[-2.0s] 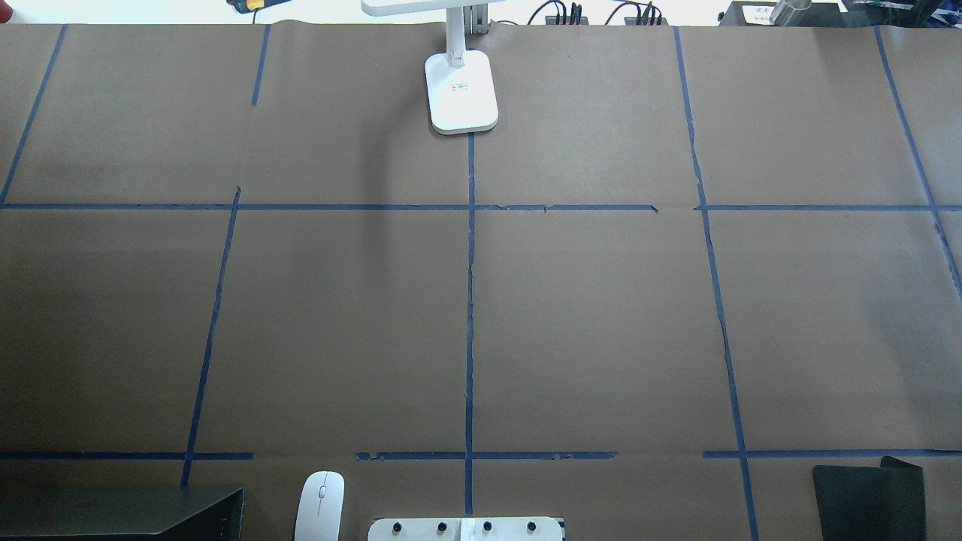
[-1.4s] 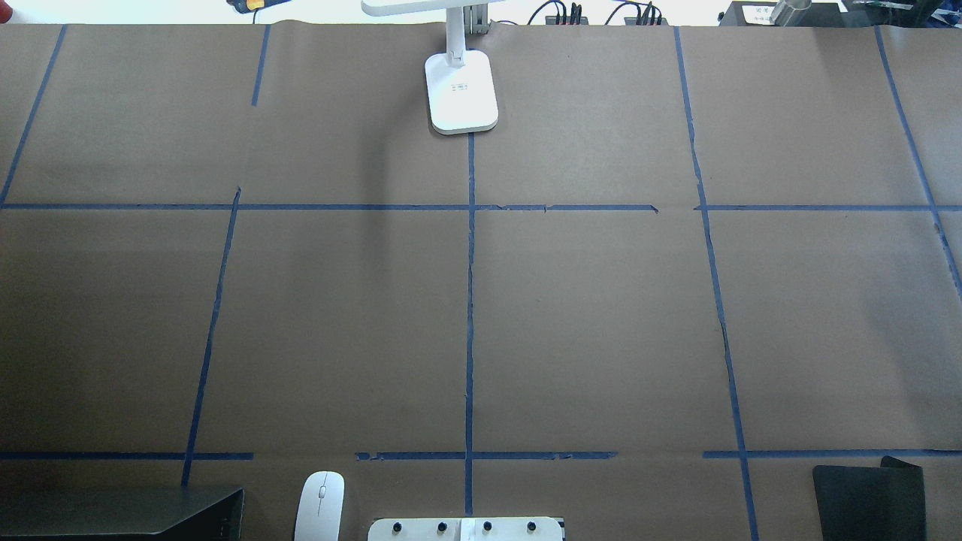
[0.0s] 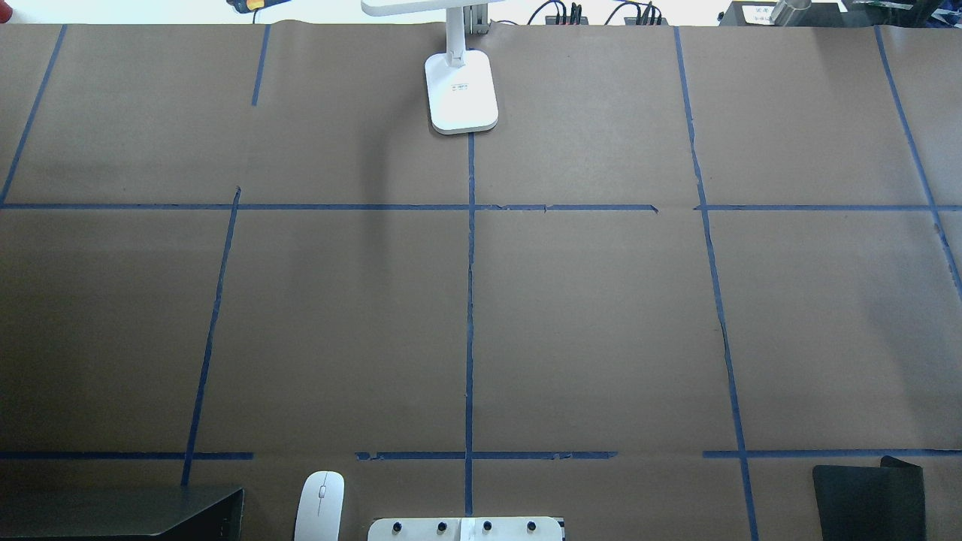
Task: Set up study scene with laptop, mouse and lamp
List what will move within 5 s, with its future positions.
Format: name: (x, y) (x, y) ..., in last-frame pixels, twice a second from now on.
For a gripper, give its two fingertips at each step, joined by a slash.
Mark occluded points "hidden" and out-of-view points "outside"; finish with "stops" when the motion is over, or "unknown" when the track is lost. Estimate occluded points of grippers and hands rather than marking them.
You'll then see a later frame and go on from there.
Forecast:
gray open laptop: (120, 523) (120, 523) (120, 523) (120, 523) (120, 523) (120, 523) (120, 523) (126, 523) (130, 517) (123, 487) (123, 447)
robot's left gripper: outside outside (9, 399)/outside (15, 440)/outside (31, 476)/outside (49, 496)/outside (60, 493)/outside (65, 502)/outside (69, 512)/(67, 520) (42, 443)/(40, 447) (53, 359)/(51, 364)

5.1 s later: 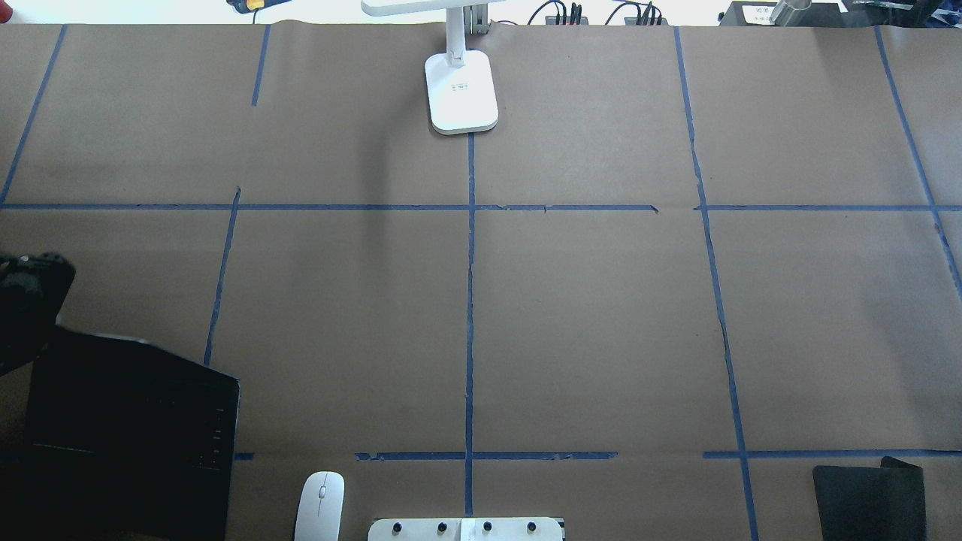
gray open laptop: (123, 439) (191, 342) (282, 256) (376, 200) (393, 195) stops
robot's left gripper: (65, 341)/(63, 345) (154, 251)/(152, 256) (259, 174)/(259, 178) (362, 123)/(362, 127) (392, 120)/(392, 124) (394, 104)/(394, 139) (345, 90)/(345, 148) (207, 144)/(217, 202) (69, 184)/(107, 228) outside outside

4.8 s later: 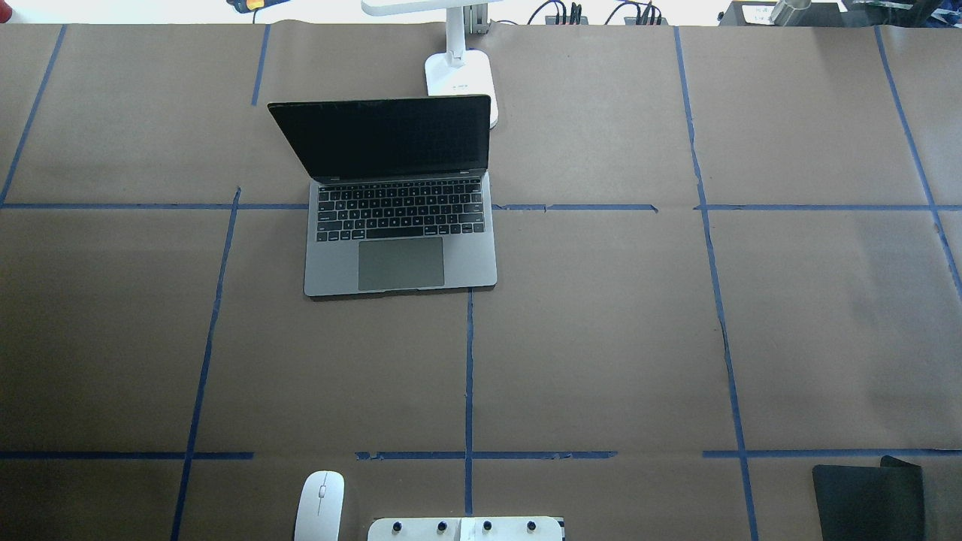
black mouse pad: (872, 511) (872, 511) (872, 511) (872, 511) (872, 511) (868, 511) (861, 507) (854, 503) (838, 486) (780, 412) (701, 330)
robot's right gripper: outside outside (952, 456)/outside (910, 479)/outside (904, 498)/(960, 507) (912, 502)/(937, 506) (914, 505)/(929, 508) (920, 507)/(920, 507) (891, 472)/(891, 473) (833, 388)/(833, 388) (743, 303)/(744, 303)

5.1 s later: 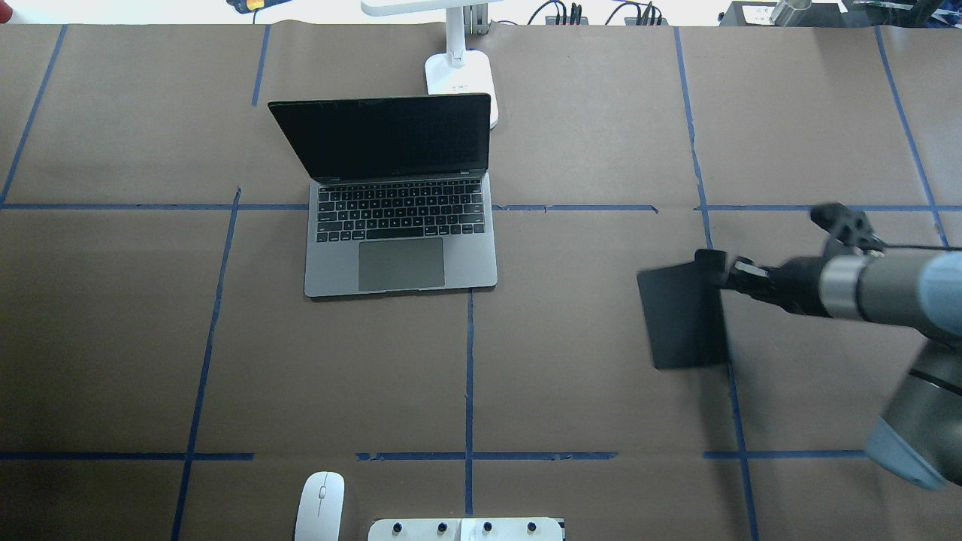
black mouse pad: (684, 313) (577, 223) (568, 211) stops
robot's left gripper: outside outside outside outside outside (24, 301)/(84, 317) (155, 380)/(217, 397) (263, 484)/(326, 497) (311, 496)/(371, 507) (295, 493)/(357, 504) (283, 509)/(345, 522)
robot's right gripper: (717, 282)/(718, 282) (619, 199)/(620, 199) (610, 188)/(615, 190) (641, 176)/(683, 187) (743, 176)/(804, 170) (952, 186)/outside outside outside outside outside outside

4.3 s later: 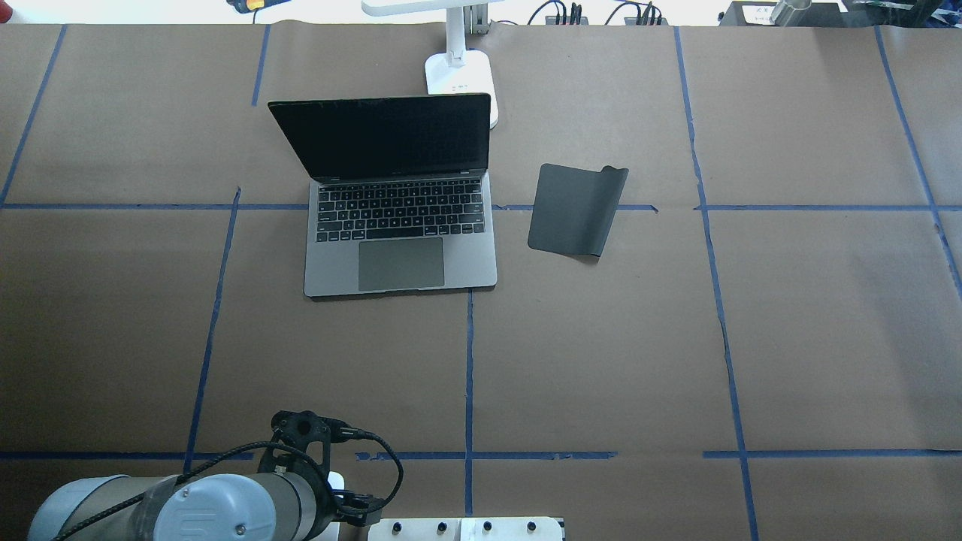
white computer mouse: (319, 511) (319, 511) (319, 511) (319, 511) (319, 511) (322, 512) (326, 501) (344, 459) (390, 400) (466, 337) (545, 274)
robot's left gripper: (307, 493)/(368, 505) (285, 499)/(347, 511) (290, 515)/(351, 528) (298, 517)/(360, 530) (294, 517)/(355, 530) (305, 524)/(348, 533) (310, 515)/(351, 524) (323, 463)/(366, 469) (366, 409)/(409, 413) (449, 345)/(490, 347) (530, 280)/(570, 279)

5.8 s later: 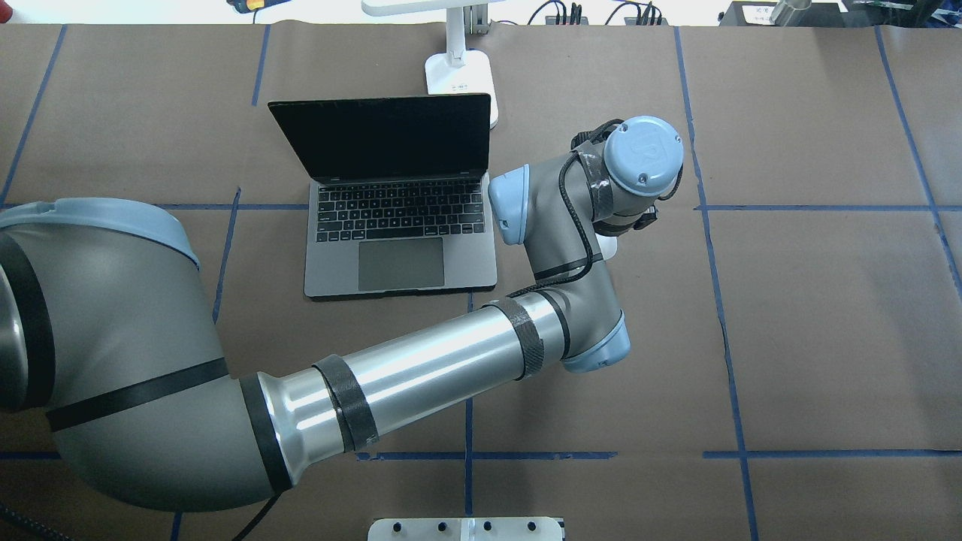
robot's left gripper: (578, 237)/(614, 233) (580, 234)/(622, 227) (593, 230)/(649, 223) (598, 232)/(658, 225) (489, 261)/(551, 265) (331, 270)/(391, 292) (162, 228)/(216, 261) outside/(20, 243) outside outside outside

